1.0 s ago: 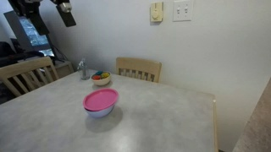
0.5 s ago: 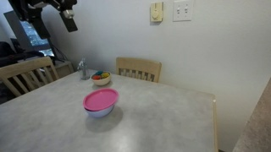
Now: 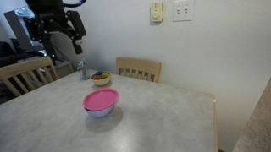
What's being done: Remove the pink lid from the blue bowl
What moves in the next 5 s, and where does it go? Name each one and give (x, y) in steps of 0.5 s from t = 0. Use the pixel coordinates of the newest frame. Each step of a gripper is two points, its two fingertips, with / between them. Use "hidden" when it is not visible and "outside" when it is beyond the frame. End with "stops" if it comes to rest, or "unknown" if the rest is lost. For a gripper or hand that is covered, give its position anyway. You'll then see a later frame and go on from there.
gripper: (80, 53)/(54, 55) (81, 65)/(58, 66) (80, 68)/(57, 68) (78, 69)/(58, 69) (84, 77)/(72, 75) (90, 89)/(82, 86) (93, 95)/(85, 92) (93, 96)/(87, 94) (92, 97)/(88, 96) stops

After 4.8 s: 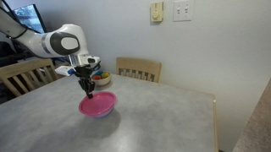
pink lid: (98, 104) (99, 100) (106, 98) (118, 99) (133, 105) (149, 110) (150, 116) (147, 123) stops
gripper: (91, 97)/(90, 97) (91, 95)/(90, 94) (96, 92)/(95, 92) (109, 92)/(108, 92) (123, 95)/(121, 95) (136, 103)/(133, 103) (130, 113)/(128, 112) (131, 119)/(129, 119) (136, 113)/(125, 113) (128, 96)/(108, 97) (116, 87)/(93, 87)

